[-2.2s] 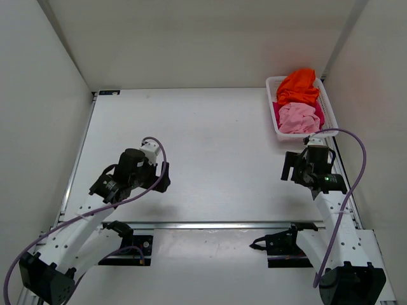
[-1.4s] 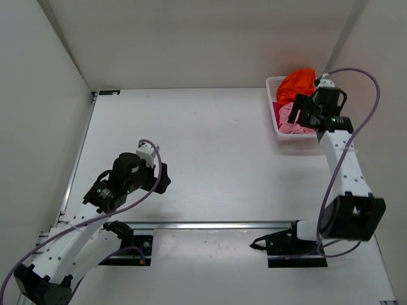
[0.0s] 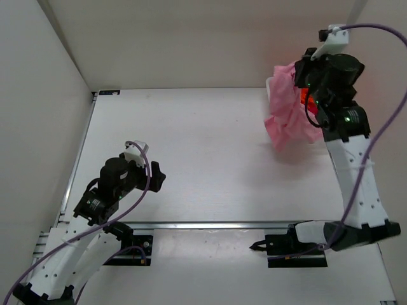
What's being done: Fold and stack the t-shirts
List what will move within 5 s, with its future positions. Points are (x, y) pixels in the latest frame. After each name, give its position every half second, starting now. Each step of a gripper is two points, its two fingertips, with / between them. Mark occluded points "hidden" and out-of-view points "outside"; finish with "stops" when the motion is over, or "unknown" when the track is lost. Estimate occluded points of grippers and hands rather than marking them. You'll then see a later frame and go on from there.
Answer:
pink t-shirt: (292, 109) (246, 140) (221, 156) stops
robot's left gripper: (144, 168)/(165, 175) (139, 168)/(161, 173) (138, 167)/(160, 171) (167, 170)/(175, 170) (146, 166)/(159, 163) (140, 167)/(154, 164) (146, 167)/(162, 165) (185, 152)/(197, 151) (203, 140)/(213, 140) (203, 141)/(213, 142) (205, 139)/(205, 139)
robot's right gripper: (299, 62)/(299, 62) (253, 62)/(253, 62) (221, 104)/(236, 101) (240, 151)/(247, 149) (200, 161)/(207, 158) (198, 166)/(203, 164) (210, 166)/(210, 166) (254, 160)/(254, 160) stops

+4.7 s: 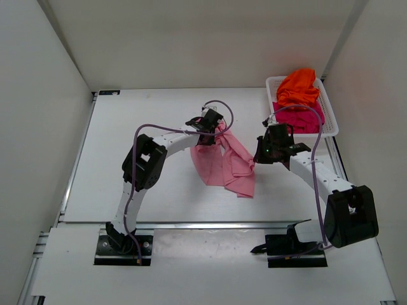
pink t-shirt: (223, 158) (224, 154) (206, 143) (152, 146) (153, 162) (209, 162) (219, 159) (210, 158) (210, 158) (210, 158) (206, 152)
robot's left gripper: (206, 141)/(207, 141) (199, 125)/(199, 125) (157, 96)/(157, 96) (108, 82)/(108, 82) (193, 97)/(193, 97) (200, 107)/(200, 107) (193, 113)/(193, 113) (186, 111)/(186, 111) (185, 113)/(186, 113) (182, 112)/(183, 112) (171, 117)/(171, 117)
robot's right gripper: (254, 159)/(254, 159) (263, 148)/(263, 148) (294, 121)/(294, 121) (328, 104)/(328, 104) (268, 129)/(268, 129) (234, 153)/(245, 148) (228, 163)/(237, 157) (220, 165)/(227, 159) (205, 165)/(210, 157) (215, 160)/(215, 160) (236, 143)/(236, 143)

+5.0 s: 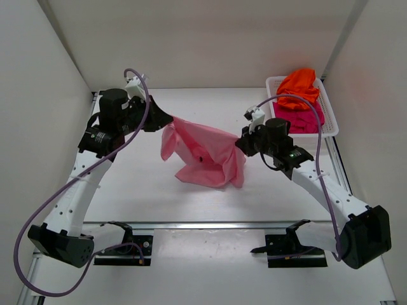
pink t-shirt: (206, 152) (209, 140) (223, 132) (198, 150) (193, 161) (193, 161) (193, 161) (198, 160) (202, 160) stops
robot's left gripper: (171, 117)/(171, 117) (159, 106)/(159, 106) (140, 87)/(140, 87) (143, 74)/(143, 74) (162, 99)/(175, 96) (162, 137)/(178, 137) (167, 160)/(181, 162) (170, 154)/(184, 155) (178, 133)/(193, 136) (165, 165)/(180, 167) (174, 150)/(188, 152)
robot's right gripper: (236, 143)/(236, 143) (255, 125)/(255, 125) (287, 114)/(287, 114) (254, 116)/(254, 116) (229, 103)/(242, 100) (243, 150)/(256, 149) (243, 177)/(252, 176) (255, 163)/(255, 163) (255, 157)/(265, 156) (251, 182)/(260, 182) (246, 179)/(254, 179)

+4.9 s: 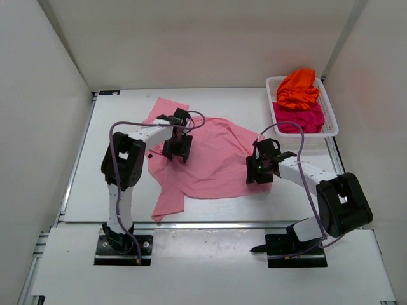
pink t-shirt: (203, 158) (205, 153) (207, 148) (207, 146) (207, 145) (207, 137) stops
robot's left gripper: (171, 159)/(185, 161) (175, 139)/(189, 142) (152, 152)/(168, 153) (157, 169)/(170, 169) (161, 160)/(162, 161) (150, 124)/(151, 125) (137, 149)/(152, 152) (149, 166)/(164, 165) (157, 165)/(168, 163) (167, 165)/(167, 165) (166, 166)/(166, 166)
robot's right gripper: (248, 182)/(256, 182) (245, 172)/(250, 172) (262, 171)/(262, 171) (263, 172)/(263, 172) (264, 171)/(264, 171) (264, 171)/(264, 171) (264, 172)/(264, 172) (263, 172)/(263, 172) (258, 169)/(263, 169) (271, 166)/(278, 168) (273, 176)/(280, 178)

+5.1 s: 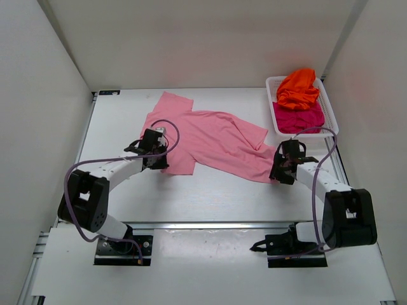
pink t-shirt: (208, 138) (206, 138) (195, 109) (191, 140) (194, 128) (202, 93) (204, 124) (204, 147) (205, 149) (204, 144) (203, 146)
robot's left gripper: (165, 166)/(165, 166) (160, 158)/(160, 158) (100, 70)/(100, 70) (89, 63)/(89, 63) (137, 76)/(137, 76) (132, 65)/(132, 65) (158, 166)/(158, 166) (153, 179)/(153, 179) (152, 174)/(152, 174) (146, 158)/(146, 158) (150, 177)/(150, 177)
robot's right gripper: (273, 178)/(280, 180) (275, 174)/(275, 174) (314, 113)/(314, 113) (317, 106)/(317, 106) (260, 107)/(260, 107) (269, 78)/(269, 78) (260, 165)/(260, 165) (266, 182)/(266, 182) (268, 190)/(268, 190) (269, 185)/(269, 185) (275, 177)/(275, 177)

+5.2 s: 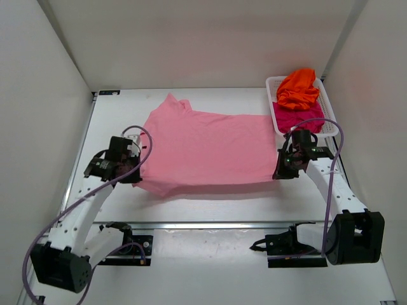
pink t-shirt: (202, 147) (203, 149) (203, 150) (203, 146) (203, 144) (203, 142) (203, 141) (203, 141) (203, 141) (199, 147) (194, 154)
robot's left gripper: (139, 179)/(139, 179) (143, 185)/(143, 185) (145, 182)/(145, 182) (149, 164)/(149, 164) (153, 148)/(153, 148) (154, 142)/(154, 142) (146, 135)/(161, 135) (141, 150)/(156, 150) (151, 159)/(162, 159) (149, 171)/(158, 169) (136, 189)/(146, 187)
robot's right gripper: (274, 177)/(274, 177) (276, 178)/(276, 178) (273, 186)/(273, 186) (272, 179)/(272, 179) (272, 171)/(272, 171) (271, 167)/(271, 167) (268, 158)/(278, 159) (267, 163)/(277, 165) (258, 168)/(266, 169) (255, 168)/(264, 169) (248, 175)/(257, 176)

